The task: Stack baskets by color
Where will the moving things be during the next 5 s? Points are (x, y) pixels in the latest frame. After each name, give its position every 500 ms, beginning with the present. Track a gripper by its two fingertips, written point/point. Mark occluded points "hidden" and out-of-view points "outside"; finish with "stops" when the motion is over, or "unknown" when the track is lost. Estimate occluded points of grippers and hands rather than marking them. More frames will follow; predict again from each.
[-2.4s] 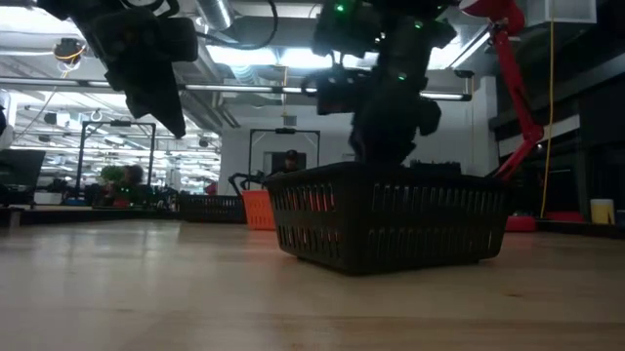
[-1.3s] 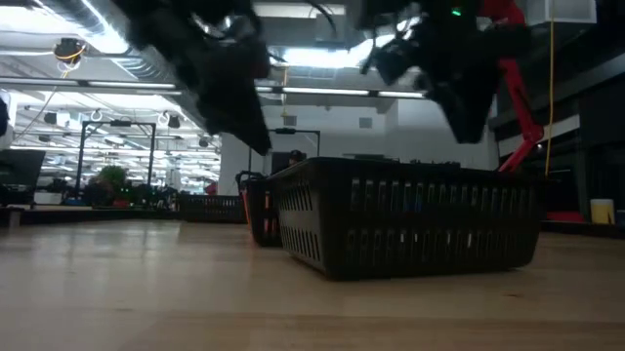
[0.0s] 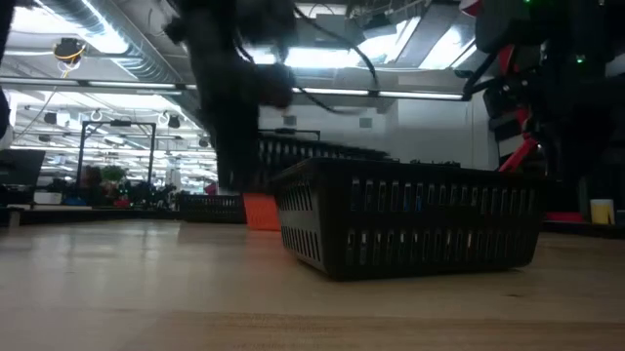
black slotted basket: (407, 217) (407, 217) (407, 217) (407, 217) (407, 217) (407, 217) (405, 214) (395, 194) (437, 220) (437, 220) (379, 210)
black slotted basket: (307, 172) (251, 165) (218, 169) (217, 190) (217, 207) stops
robot's left gripper: (255, 182)/(255, 182) (216, 123)/(216, 123) (208, 155)/(208, 155) (211, 154)/(210, 156) (246, 135)/(247, 135) (317, 94)/(318, 87) (347, 158)/(354, 146) (336, 179)/(344, 170) (377, 136)/(386, 118) (438, 146)/(447, 122) (398, 232)/(405, 218)
robot's right gripper: (571, 200)/(563, 198) (566, 199)/(558, 198) (558, 198)/(551, 198) (552, 197)/(546, 197) (552, 197)/(546, 197) (555, 197)/(547, 197) (566, 199)/(556, 198) stops

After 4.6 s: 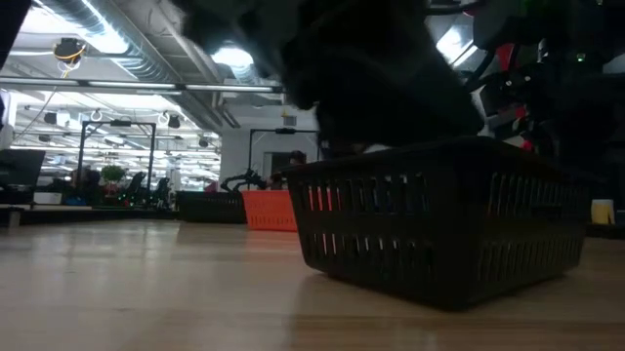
black slotted basket: (437, 220) (365, 207) (296, 198) (241, 203) (186, 208) (164, 210) (164, 210) (164, 210) (164, 210) (164, 210) (178, 179)
robot's left gripper: (472, 147)/(483, 120) (361, 253)/(366, 244) (232, 235)/(230, 237) (216, 150)/(214, 150) (221, 131)/(221, 132) (183, 128)/(182, 132) (160, 101)/(162, 103) (168, 139)/(172, 141) (175, 181)/(179, 181) (186, 183)/(190, 182) (171, 211)/(173, 211)
robot's right gripper: (568, 199)/(556, 198) (567, 199)/(556, 198) (564, 199)/(553, 198) (557, 198)/(546, 197) (557, 198)/(546, 198) (557, 198)/(546, 198) (555, 198)/(544, 197) (554, 197)/(543, 197) (548, 196)/(538, 196) stops

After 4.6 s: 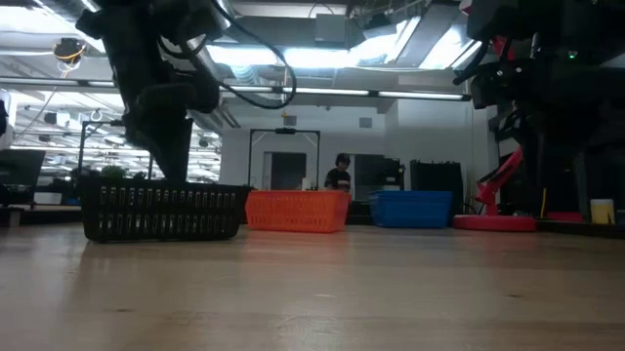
black slotted basket: (164, 210) (181, 171) (196, 152) (206, 163) (214, 172) (217, 180) (218, 204) stops
robot's left gripper: (183, 184)/(186, 183) (171, 212)/(171, 213) (234, 100)/(234, 100) (228, 133)/(228, 133) (231, 161)/(231, 161) (233, 160)/(232, 160) (240, 156)/(239, 158) (234, 162)/(235, 161) (146, 187)/(146, 185) (135, 153)/(134, 150) (184, 105)/(182, 103)
robot's right gripper: (546, 196)/(535, 196) (546, 196)/(535, 196) (544, 195)/(534, 196) (544, 195)/(534, 196) (541, 194)/(533, 196) (539, 194)/(531, 195) (537, 193)/(529, 195) (501, 183)/(498, 186) (375, 89)/(379, 92) (354, 91)/(358, 98) (329, 134)/(335, 136)

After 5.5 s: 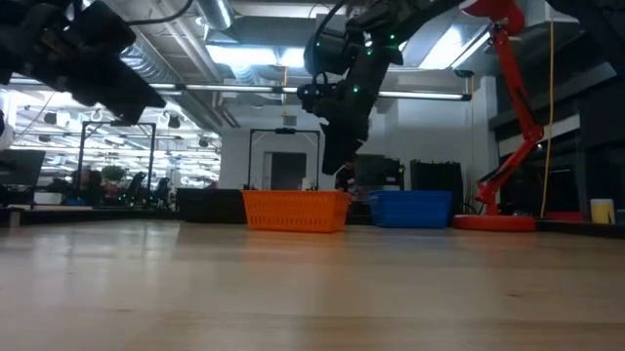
orange slotted basket: (297, 211) (297, 211) (298, 181) (299, 151) (300, 122) (314, 139) (318, 160) (314, 197) (313, 206) stops
robot's left gripper: (169, 99)/(166, 97) (151, 112)/(151, 112) (157, 110)/(156, 110) stops
robot's right gripper: (325, 175)/(330, 176) (314, 187)/(319, 185) (322, 212)/(327, 210) (325, 181)/(325, 181) (316, 125)/(316, 125) (330, 140)/(330, 140) (333, 170)/(333, 170) (331, 169)/(332, 169) (327, 149)/(329, 153) (357, 124)/(357, 130) (451, 86)/(445, 97)

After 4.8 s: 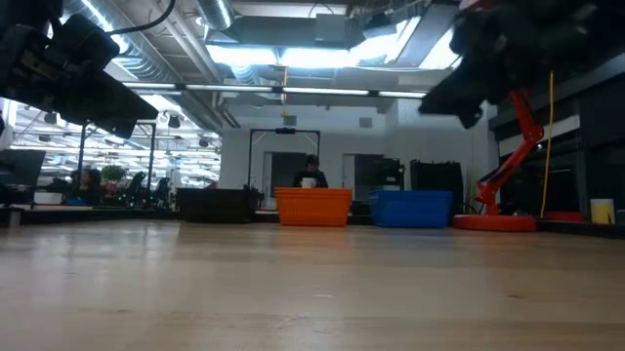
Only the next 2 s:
robot's right gripper: (419, 111)/(416, 119) (481, 73)/(473, 85) (499, 39)/(489, 52) (509, 37)/(498, 49) (516, 25)/(504, 38)

